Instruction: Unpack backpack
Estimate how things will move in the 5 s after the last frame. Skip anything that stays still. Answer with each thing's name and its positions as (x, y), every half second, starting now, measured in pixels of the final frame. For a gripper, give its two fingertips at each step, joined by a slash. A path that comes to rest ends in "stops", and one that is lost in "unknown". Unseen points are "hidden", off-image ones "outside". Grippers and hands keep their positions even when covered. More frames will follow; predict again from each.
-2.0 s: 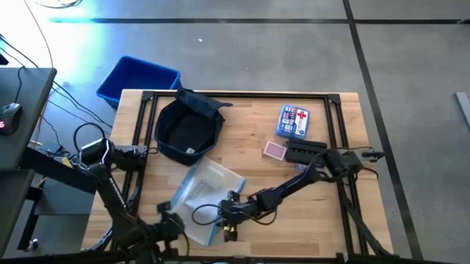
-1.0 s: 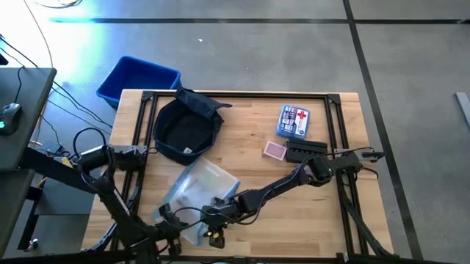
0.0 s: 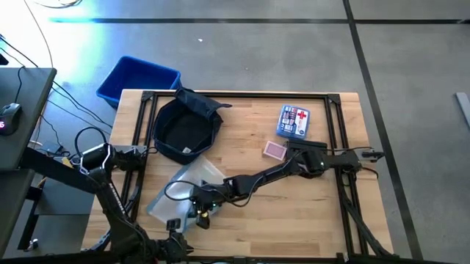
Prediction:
clear zip pouch with blue trim: (188, 194) (187, 186) (191, 174) stops
robot's right gripper: (186, 215)/(187, 207) (194, 193)/(196, 186) (191, 183)/(200, 168) (197, 185)/(204, 170) (224, 187)/(228, 175) (221, 179)/(223, 173) (212, 159)/(212, 159) (232, 204)/(232, 203) (256, 208)/(256, 208) (291, 184)/(291, 184) (302, 174)/(305, 172)

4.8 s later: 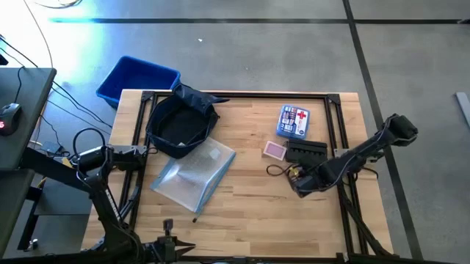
small purple packet: hidden hidden hidden hidden hidden hidden hidden (275, 184) (266, 187) (251, 194) (241, 199)
robot's left gripper: (196, 246)/(196, 246) (197, 246)/(197, 246) (196, 247)/(196, 247) (196, 247)/(196, 247) (196, 247)/(196, 247) (197, 246)/(197, 246) (197, 246)/(197, 246) (199, 243)/(199, 243) (219, 219)/(219, 222) (216, 184)/(217, 192) (204, 179)/(205, 182)
robot's right gripper: (302, 174)/(303, 174) (297, 172)/(305, 169) (295, 169)/(303, 166) (292, 173)/(292, 173) (282, 182)/(282, 182) (291, 179)/(295, 169) (295, 177)/(299, 167) (285, 182)/(286, 181) (263, 186)/(263, 186) (245, 196)/(245, 196) (243, 198)/(243, 198)

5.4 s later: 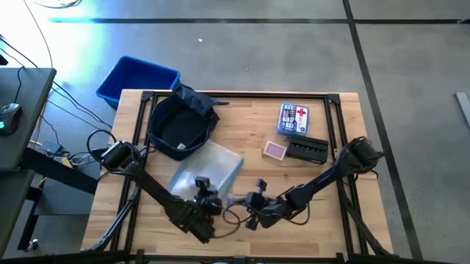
clear zip pouch with blue trim: (206, 177) (214, 191) stops
small pink box: (275, 150) (275, 150) (275, 150) (275, 150) (275, 150) (275, 150) (276, 152) (273, 163) (263, 185) stops
small purple packet: (236, 201) (229, 203) (223, 196) (219, 191) (218, 188) stops
robot's left gripper: (217, 191)/(217, 191) (223, 211)/(223, 211) (222, 213)/(222, 213) (222, 214)/(222, 214) (220, 208)/(220, 208) (220, 210)/(220, 210) stops
robot's right gripper: (238, 201)/(238, 201) (229, 202)/(229, 202) (219, 195)/(219, 194) (221, 194)/(224, 185) (233, 232)/(231, 222) (248, 182)/(249, 174) (272, 150)/(273, 147) (264, 169)/(264, 169) (264, 184)/(264, 179) (269, 190)/(267, 173) (267, 189)/(268, 172)

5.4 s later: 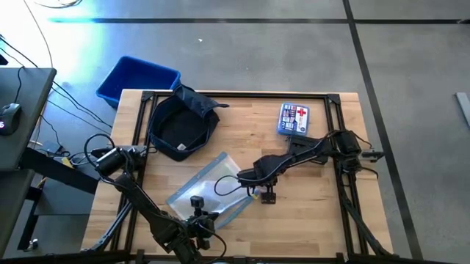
clear zip pouch with blue trim: (212, 192) (211, 191) (211, 191) (211, 191) (212, 192) (210, 195) (203, 193) (202, 191) (203, 191) (202, 191) (197, 191)
small pink box: (261, 187) (262, 186) (261, 188) (256, 192) (240, 207) hidden hidden hidden (243, 189) (244, 189) hidden
small purple packet: (216, 186) (214, 186) (214, 186) (214, 186) (214, 186) (212, 186) (206, 182) (205, 180) (205, 180) (204, 180) (200, 181)
robot's right gripper: (268, 195)/(268, 177) (259, 191)/(261, 174) (262, 192)/(265, 177) (268, 202)/(271, 189) (242, 227)/(243, 213) (224, 217)/(224, 203) (209, 197)/(214, 179) (213, 202)/(217, 186) (246, 199)/(253, 185) (261, 185)/(267, 175) (222, 198)/(226, 189)

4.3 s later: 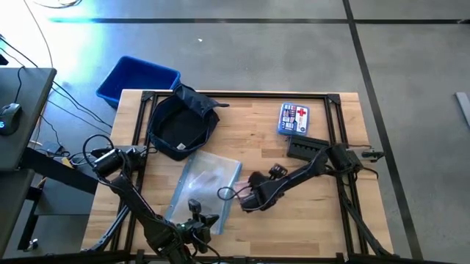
clear zip pouch with blue trim: (203, 191) (199, 191) (194, 192) (193, 192) (193, 192) (193, 192) (193, 192) (192, 192) stops
small pink box: (244, 189) hidden (224, 212) (216, 216) (214, 211) (213, 211) (212, 211) (211, 210) (216, 196) (215, 192) (218, 189)
small purple packet: (206, 180) (202, 180) (197, 183) (196, 183) (196, 183) (196, 183) (196, 183) (195, 183) (193, 180) stops
robot's left gripper: (219, 216)/(219, 216) (219, 215)/(219, 215) (218, 223)/(218, 223) (215, 229)/(215, 229) stops
robot's right gripper: (265, 184)/(273, 174) (228, 195)/(232, 187) (221, 218)/(221, 207) (214, 221)/(212, 208) (213, 222)/(208, 202) (214, 223)/(209, 204) (212, 219)/(209, 205) (211, 219)/(208, 205) (204, 199)/(208, 186) (198, 192)/(204, 178) (202, 196)/(206, 183)

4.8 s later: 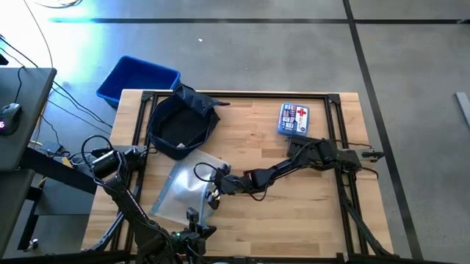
clear zip pouch with blue trim: (190, 189) (190, 189) (190, 189) (186, 190) (181, 191) (179, 188) (176, 185) (177, 188) stops
small pink box: (214, 191) (222, 186) hidden hidden (211, 188) hidden hidden hidden (210, 191) (210, 193) (204, 199)
small purple packet: (191, 179) (191, 179) (191, 179) (188, 180) (185, 180) (183, 178) (180, 175) (182, 177) stops
robot's left gripper: (216, 228)/(216, 228) (216, 228)/(216, 228) (209, 224)/(209, 224) (179, 191)/(179, 191) (179, 191)/(179, 191) (172, 198)/(172, 198) (170, 192)/(170, 192) (177, 215)/(177, 215) (182, 231)/(181, 236) (165, 210)/(166, 215) (165, 207)/(166, 210)
robot's right gripper: (198, 192)/(204, 179) (216, 192)/(220, 181) (223, 184)/(228, 177) (209, 183)/(214, 176) (202, 193)/(206, 185) (206, 187)/(210, 180) (191, 183)/(196, 177) (205, 191)/(208, 182) (219, 203)/(222, 194) (222, 188)/(226, 181) (198, 200)/(201, 191)

